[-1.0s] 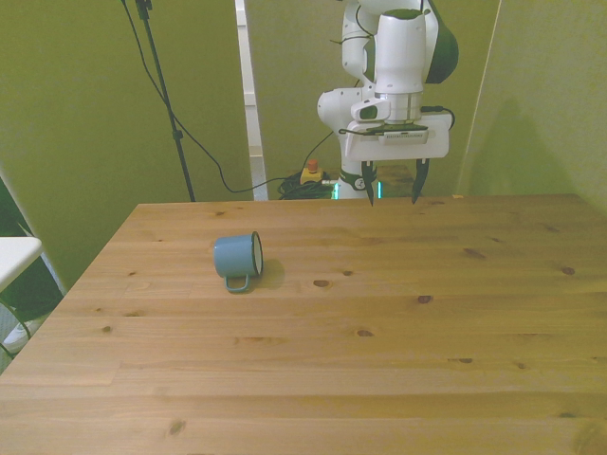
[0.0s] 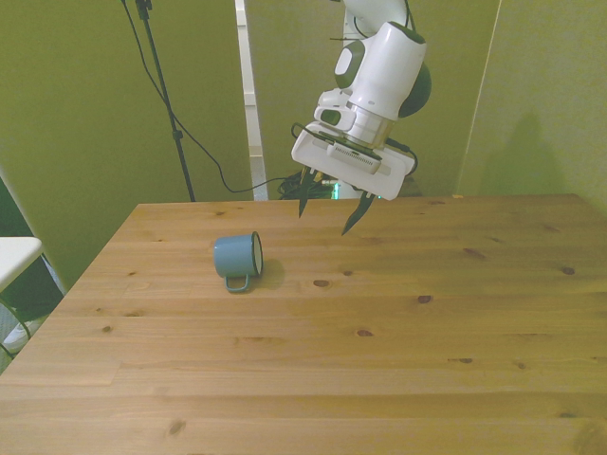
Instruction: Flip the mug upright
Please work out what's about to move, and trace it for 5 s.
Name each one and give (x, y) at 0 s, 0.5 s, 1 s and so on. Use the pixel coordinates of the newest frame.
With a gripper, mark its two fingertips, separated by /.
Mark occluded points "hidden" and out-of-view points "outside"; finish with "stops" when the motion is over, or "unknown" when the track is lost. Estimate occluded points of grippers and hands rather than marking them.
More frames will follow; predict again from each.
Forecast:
blue enamel mug: (238, 259) (238, 259) (238, 259) (238, 259) (238, 259) (238, 259) (238, 259) (238, 261) (235, 264) (242, 252) (322, 245)
gripper: (303, 215)/(342, 231) (271, 212)/(305, 237) (264, 216)/(293, 245) (247, 227)/(275, 258) (229, 227)/(255, 259) (217, 223)/(243, 256) (217, 225)/(241, 258) (223, 235)/(236, 252) (228, 242)/(228, 243) (235, 231)/(235, 231) (310, 237)/(310, 237)

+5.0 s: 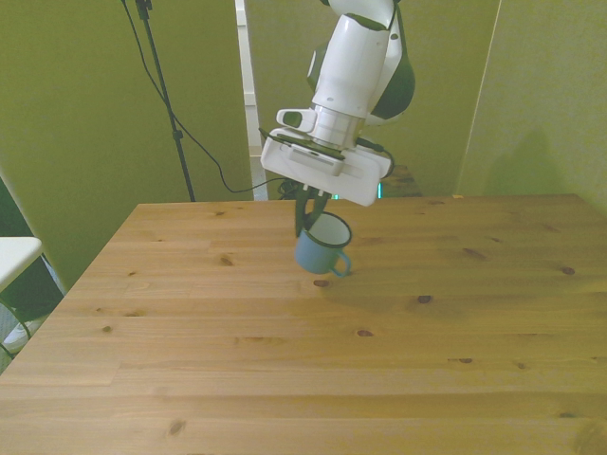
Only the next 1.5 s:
blue enamel mug: (322, 245) (362, 261) (401, 278) (432, 292)
gripper: (310, 237)/(310, 237) (381, 272)/(381, 272) (405, 289)/(405, 289) (404, 289)/(404, 289)

